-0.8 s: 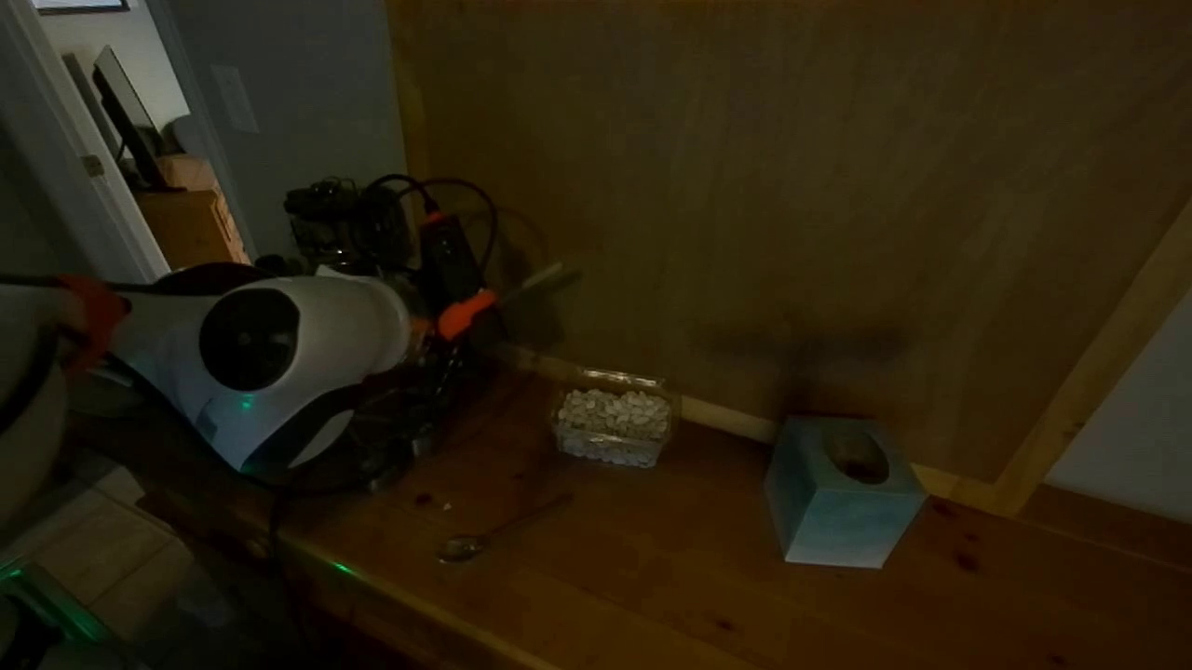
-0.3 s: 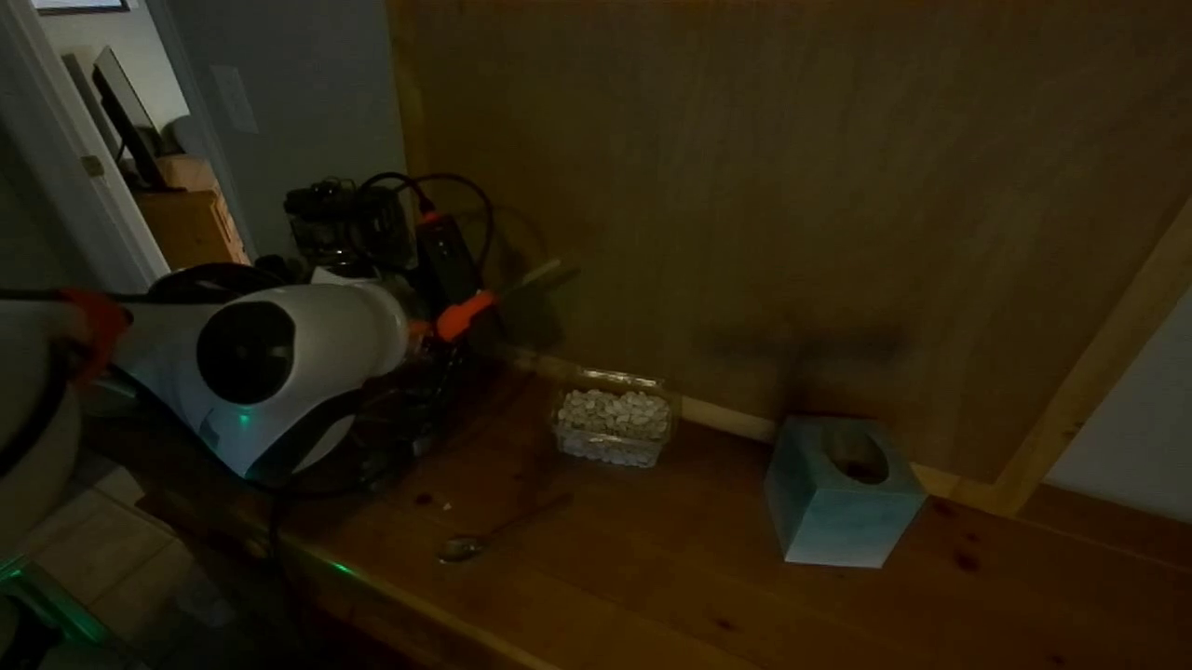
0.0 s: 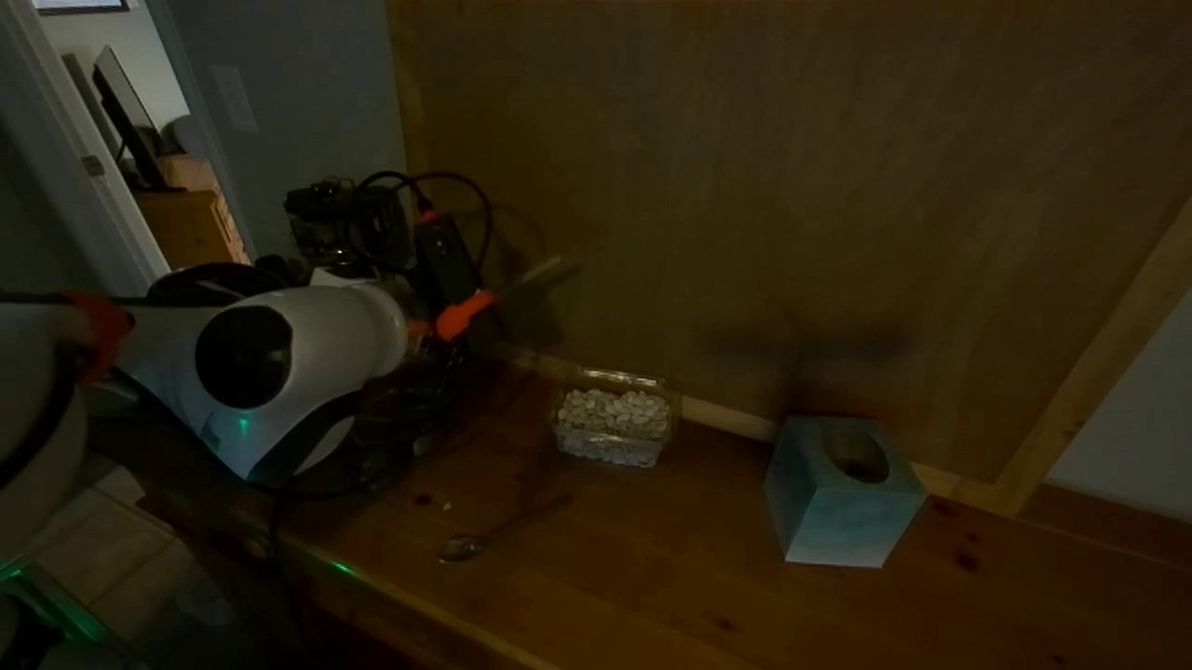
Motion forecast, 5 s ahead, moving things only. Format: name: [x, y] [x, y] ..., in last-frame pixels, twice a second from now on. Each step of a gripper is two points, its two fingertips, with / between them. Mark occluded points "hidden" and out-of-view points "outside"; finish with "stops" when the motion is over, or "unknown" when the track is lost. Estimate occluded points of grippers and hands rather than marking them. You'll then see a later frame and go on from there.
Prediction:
gripper: [471, 303]/[475, 312] [472, 301]/[477, 310] [467, 300]/[471, 309] [468, 294]/[472, 303] [477, 293]/[481, 303] [502, 308]/[503, 318] [505, 365]/[503, 374] [505, 357]/[500, 366] [497, 372]/[490, 380] [507, 387]/[499, 394] [511, 412]/[502, 418]

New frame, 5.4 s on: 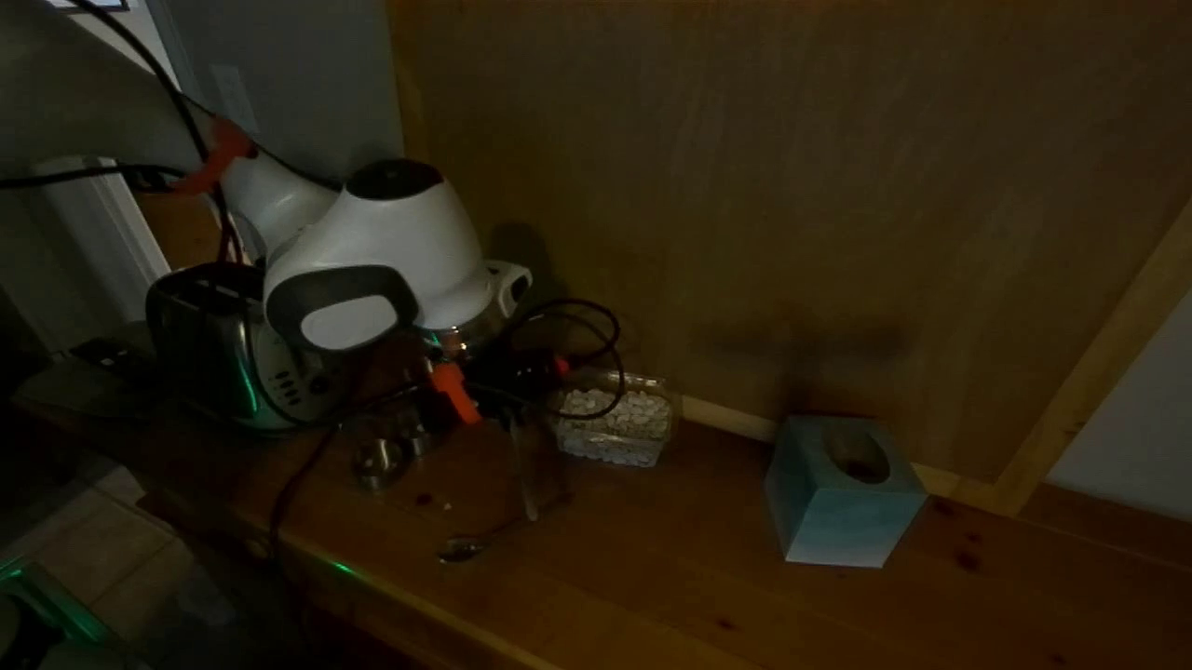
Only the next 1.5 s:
gripper: [519, 422]/[510, 426] [517, 446]/[507, 448] [532, 456]/[504, 460] [548, 434]/[488, 447]

